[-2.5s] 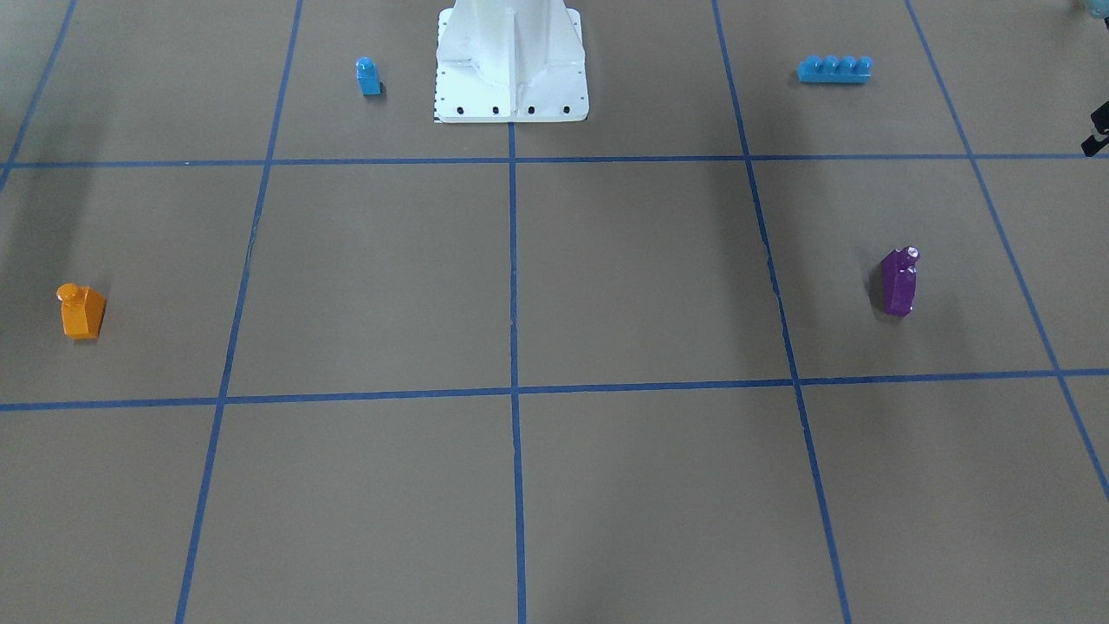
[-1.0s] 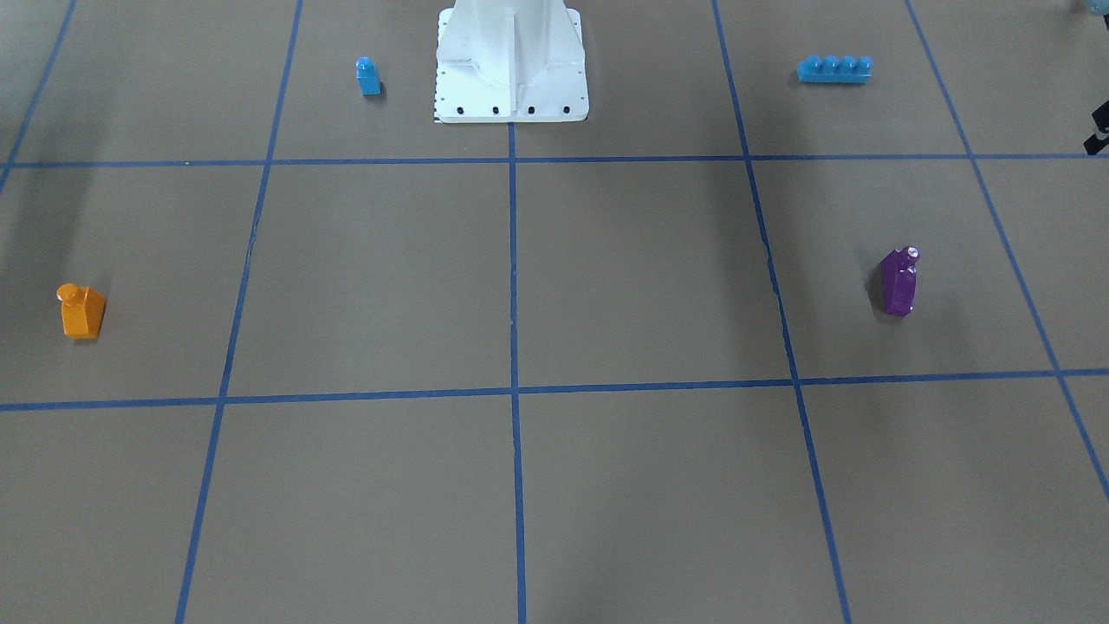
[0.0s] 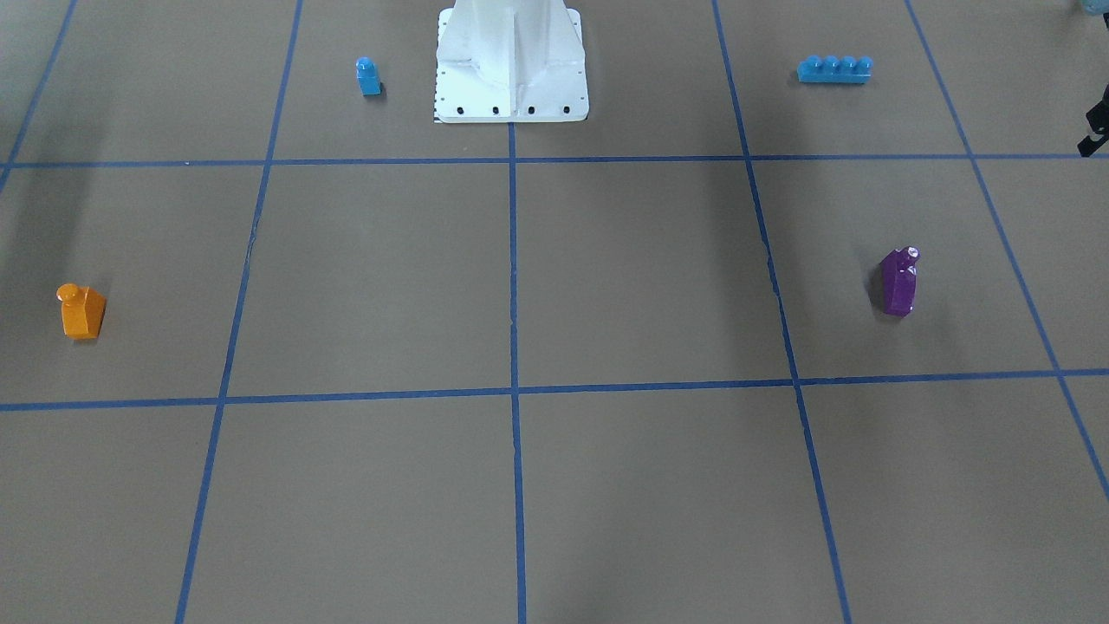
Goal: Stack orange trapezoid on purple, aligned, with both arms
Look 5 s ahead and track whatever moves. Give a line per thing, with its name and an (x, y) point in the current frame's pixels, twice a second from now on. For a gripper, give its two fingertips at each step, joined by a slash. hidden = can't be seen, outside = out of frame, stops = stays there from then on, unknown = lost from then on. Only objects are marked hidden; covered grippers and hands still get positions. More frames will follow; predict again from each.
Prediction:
purple trapezoid block: (898, 283) (898, 283) (898, 283) (898, 283) (898, 283) (897, 283) (882, 284) (847, 282) (697, 267) (578, 265) (538, 269)
robot's left gripper: outside/(1087, 152) (1103, 179)/(1038, 167) (991, 212)/(930, 201) (955, 238)/(895, 230) (942, 253)/(883, 246) (934, 265)/(879, 257) (910, 265)/(889, 262) (863, 264)/(843, 261) (704, 241)/(684, 239) (575, 243)/(553, 242) (538, 248)/(517, 246)

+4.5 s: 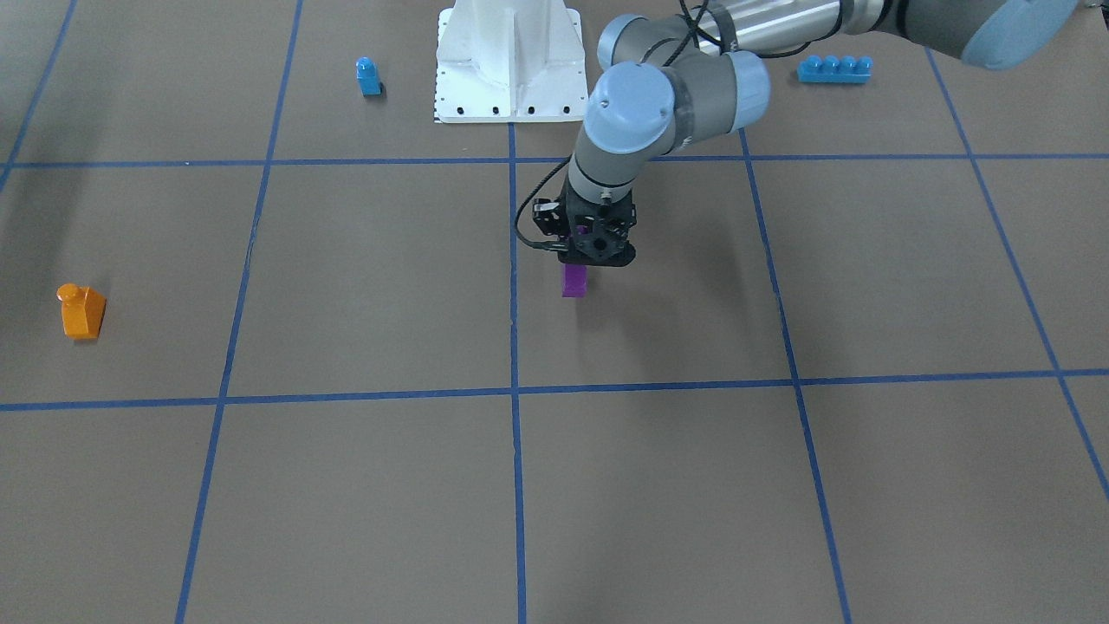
purple trapezoid block: (574, 265) (537, 269) (513, 273) stops
orange trapezoid block: (80, 312) (80, 312) (80, 312) (80, 312) (80, 312) (80, 312) (80, 312) (80, 312) (83, 312) (91, 310) (241, 291)
robot's left gripper: (572, 244)/(550, 242) (537, 248)/(516, 247) (525, 252)/(503, 252) (526, 254)/(505, 253) (537, 253)/(492, 252) (548, 255)/(487, 255) (552, 255)/(491, 255) (551, 252)/(490, 254) (552, 252)/(491, 254) (554, 252)/(493, 254) (620, 242)/(558, 242)
robot's right gripper: outside outside outside outside outside outside (44, 281)/outside (91, 297)/(27, 304) (102, 310)/(62, 315) (113, 310)/(89, 314) (299, 300)/(277, 303)

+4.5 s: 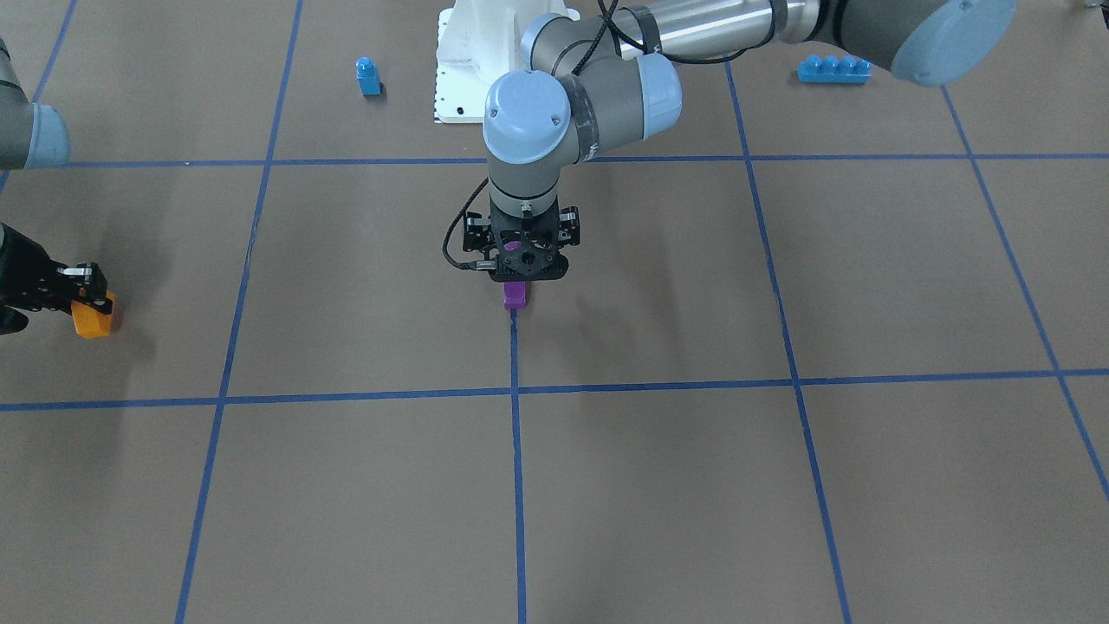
orange trapezoid block: (92, 310) (248, 290) (404, 270) (484, 257) (498, 250) (511, 245) stops
robot's left gripper: (555, 252)/(494, 254) (623, 242)/(562, 241) (718, 236)/(656, 230) (747, 229)/(686, 222) stops
robot's right gripper: (117, 310)/(94, 314) (307, 299)/(285, 302) (448, 274)/(424, 275) (511, 261)/(488, 262) (523, 254)/(500, 255) stops

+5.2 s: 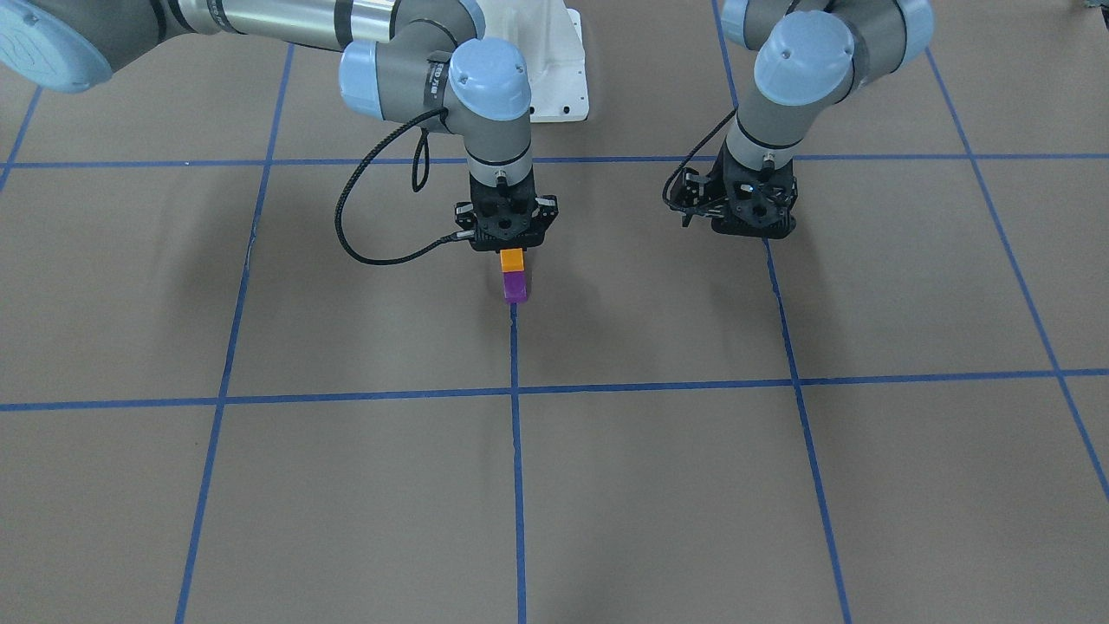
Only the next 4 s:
robot's left gripper: (750, 228)/(688, 221) (749, 227)/(688, 221) (761, 225)/(699, 218) (846, 238)/(780, 228) (1024, 243)/(953, 224) outside/(1078, 222) outside outside outside
robot's right gripper: (527, 251)/(495, 254) (543, 244)/(483, 249) (505, 231)/(440, 233) (371, 248)/(302, 245) (177, 268)/(101, 274) outside outside outside outside

